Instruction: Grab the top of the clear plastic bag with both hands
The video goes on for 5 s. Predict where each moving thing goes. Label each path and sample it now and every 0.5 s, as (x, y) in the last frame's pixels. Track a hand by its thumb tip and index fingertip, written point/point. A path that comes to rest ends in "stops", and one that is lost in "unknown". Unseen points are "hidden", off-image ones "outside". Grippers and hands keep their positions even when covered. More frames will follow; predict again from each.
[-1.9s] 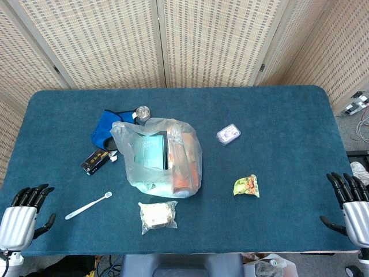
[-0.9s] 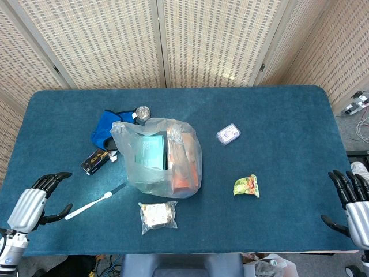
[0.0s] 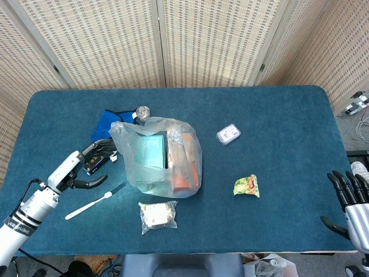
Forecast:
left robot hand: (107, 176)/(112, 140) (122, 168)/(134, 137) (132, 159)/(146, 132) (134, 152)/(148, 128) (141, 152)/(156, 129) (140, 145)/(159, 124) (142, 148)/(163, 129) (142, 150)/(163, 130) (143, 147)/(164, 132) (146, 149)/(167, 135) (146, 151)/(164, 136)
right robot hand: (321, 217)/(328, 174) (319, 216)/(325, 173) (316, 214)/(320, 171) (319, 215)/(326, 172) (319, 214)/(325, 171) (315, 212)/(320, 169) (297, 201)/(296, 159) (240, 173)/(224, 136) (202, 157)/(182, 120) (179, 154)/(154, 117) (166, 156)/(134, 119)

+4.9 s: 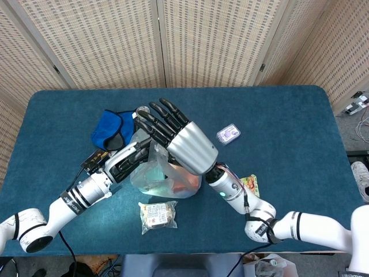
left robot hand: (146, 151)/(164, 136) (145, 150)/(163, 137) (140, 147)/(159, 138) (134, 147)/(157, 142) (136, 146)/(159, 144) (136, 143)/(161, 144) (130, 135)/(156, 138) (131, 137)/(158, 140) (135, 137)/(161, 141) (137, 137)/(162, 141) (140, 137)/(166, 141)
right robot hand: (167, 157)/(135, 119) (162, 154)/(129, 115) (166, 148)/(133, 107) (172, 146)/(140, 102) (170, 147)/(137, 102) (169, 147)/(134, 103) (170, 148)/(135, 104) (170, 147)/(136, 100) (171, 147)/(136, 99) (172, 146)/(137, 98) (171, 149)/(136, 97)

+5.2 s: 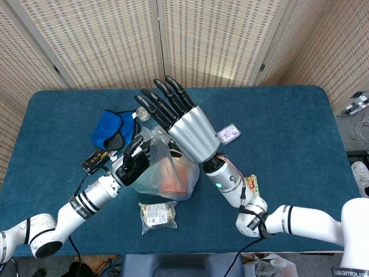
clear plastic bag with groceries: (164, 164) (164, 164) (164, 166) (164, 168) (166, 169) (167, 169) (167, 168) (168, 166) (166, 165) (157, 165) (153, 164)
left robot hand: (142, 137)/(168, 141) (144, 138)/(171, 141) (147, 137)/(172, 140) (145, 135)/(171, 138) (142, 133)/(171, 135) (139, 131)/(171, 131) (136, 127)/(170, 125) (133, 126)/(171, 122) (149, 140)/(165, 123) (146, 139)/(151, 124) (140, 132)/(142, 120)
right robot hand: (170, 152)/(135, 96) (170, 154)/(132, 95) (159, 147)/(122, 100) (159, 152)/(120, 107) (166, 156)/(130, 114) (171, 155)/(140, 118) (183, 158)/(157, 125) (216, 164)/(201, 131) (266, 178)/(256, 141) (288, 193)/(281, 154) (298, 205)/(293, 165)

